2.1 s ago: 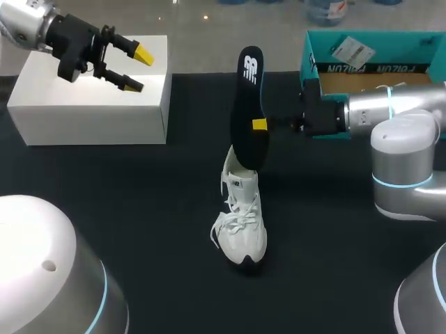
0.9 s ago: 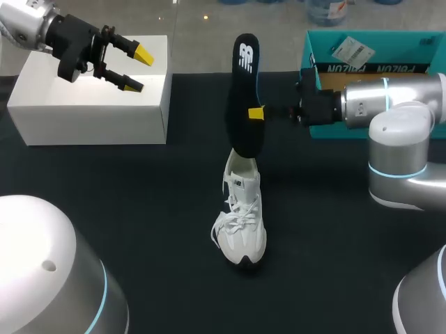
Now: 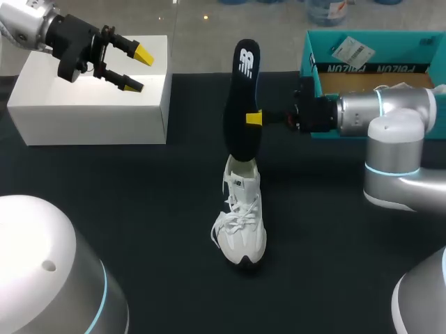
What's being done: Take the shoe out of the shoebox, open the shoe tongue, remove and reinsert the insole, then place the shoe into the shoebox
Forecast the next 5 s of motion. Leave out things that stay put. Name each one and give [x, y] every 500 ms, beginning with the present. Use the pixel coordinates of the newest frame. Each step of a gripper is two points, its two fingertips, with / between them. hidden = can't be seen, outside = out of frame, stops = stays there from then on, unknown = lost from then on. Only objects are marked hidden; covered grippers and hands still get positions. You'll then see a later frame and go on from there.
black insole: [242, 104] [239, 113] [236, 128] [237, 143] [237, 149] [238, 152] [241, 150] [242, 150] [239, 158] [236, 169] [236, 176]
robot's right gripper: [246, 118]/[246, 118] [243, 127]/[243, 127] [240, 141]/[240, 141] [240, 155]/[240, 155] [239, 165]/[239, 164] [240, 166]/[240, 166] [240, 158]/[242, 157] [246, 149]/[247, 149] [244, 156]/[244, 156] [238, 170]/[239, 170] [239, 160]/[242, 157]

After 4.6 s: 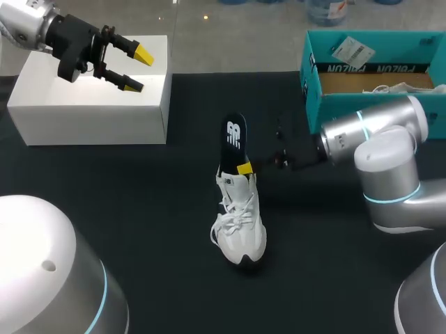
black insole: [236, 172] [237, 177] [238, 182] [238, 187] [238, 188] [238, 190] [238, 193] [238, 196] [238, 198] [238, 198] [239, 204]
robot's right gripper: [238, 172]/[239, 172] [241, 155]/[243, 153] [244, 145]/[244, 145] [236, 165]/[236, 165] [236, 158]/[239, 156] [242, 147]/[242, 146] [237, 162]/[237, 162] [237, 168]/[238, 168] [237, 156]/[240, 155] [232, 157]/[234, 157] [235, 166]/[235, 167]

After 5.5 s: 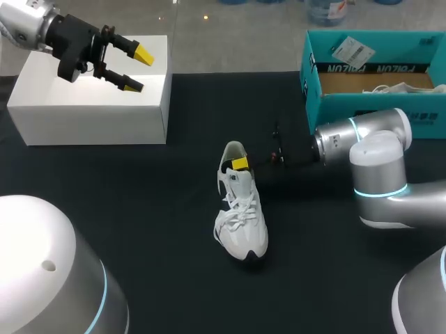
robot's right gripper: [232, 166]/[233, 167] [234, 158]/[239, 160] [237, 147]/[248, 151] [236, 143]/[245, 149] [241, 144]/[241, 144] [237, 150]/[237, 150] [234, 149]/[234, 149] [236, 163]/[236, 163] [234, 176]/[234, 176] [228, 178]/[228, 178] [232, 178]/[232, 178]

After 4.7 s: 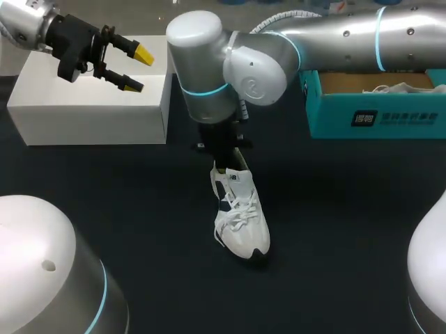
robot's right gripper: [227, 175]/[227, 175] [235, 183]/[235, 183] [237, 183]/[237, 183] [235, 182]/[235, 182] [234, 183]/[234, 183] [235, 178]/[235, 178] [231, 183]/[237, 182] [219, 185]/[250, 181] [216, 185]/[251, 181] [218, 183]/[253, 180] [218, 181]/[254, 177]

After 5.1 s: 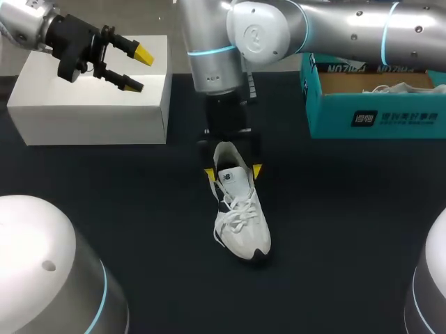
robot's right gripper: [217, 181]/[253, 178] [219, 193]/[245, 193] [239, 185]/[240, 185] [241, 178]/[241, 178] [240, 182]/[240, 182] [249, 189]/[249, 189] [242, 179]/[242, 179] [239, 176]/[239, 176] [235, 167]/[235, 167] [234, 159]/[234, 159] [238, 143]/[238, 143]

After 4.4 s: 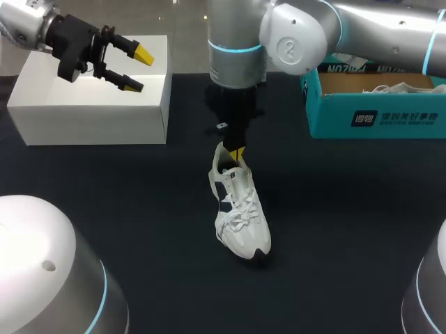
black insole: [240, 205] [240, 205] [240, 205] [240, 205] [240, 205] [240, 205] [240, 205] [241, 204] [245, 196] [257, 177] [270, 158]
white sneaker: [239, 204] [239, 204] [239, 204] [239, 204] [239, 204] [239, 204] [239, 204] [240, 202] [245, 193] [257, 173] [270, 153]
robot's right gripper: [234, 159]/[234, 159] [239, 147]/[239, 147] [234, 142]/[234, 142] [227, 139]/[227, 136] [232, 151]/[229, 138] [229, 150]/[225, 136] [228, 160]/[223, 141] [227, 164]/[224, 153] [228, 155]/[227, 151] [244, 126]/[242, 122] [251, 93]/[250, 88]

